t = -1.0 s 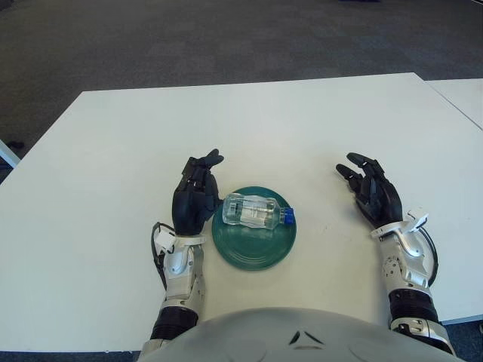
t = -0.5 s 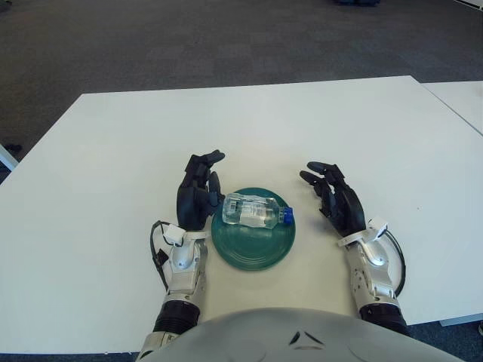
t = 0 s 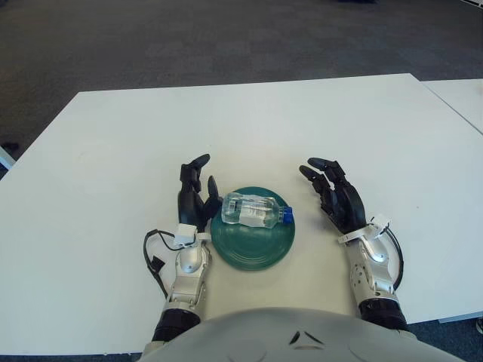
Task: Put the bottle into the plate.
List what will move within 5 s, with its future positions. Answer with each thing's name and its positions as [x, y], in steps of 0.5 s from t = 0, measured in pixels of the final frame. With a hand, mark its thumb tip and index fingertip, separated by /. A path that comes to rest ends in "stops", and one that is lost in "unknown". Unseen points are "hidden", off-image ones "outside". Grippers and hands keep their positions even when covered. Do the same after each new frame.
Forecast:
left robot hand: [211, 176]/[209, 155] [210, 189]/[206, 167] [215, 194]/[208, 173] [215, 197]/[212, 176] [215, 200]/[216, 179] [215, 202]/[220, 181] stops
right robot hand: [326, 189]/[309, 161] [331, 194]/[312, 167] [334, 196]/[313, 170] [337, 196]/[315, 171] [340, 196]/[317, 172] stops

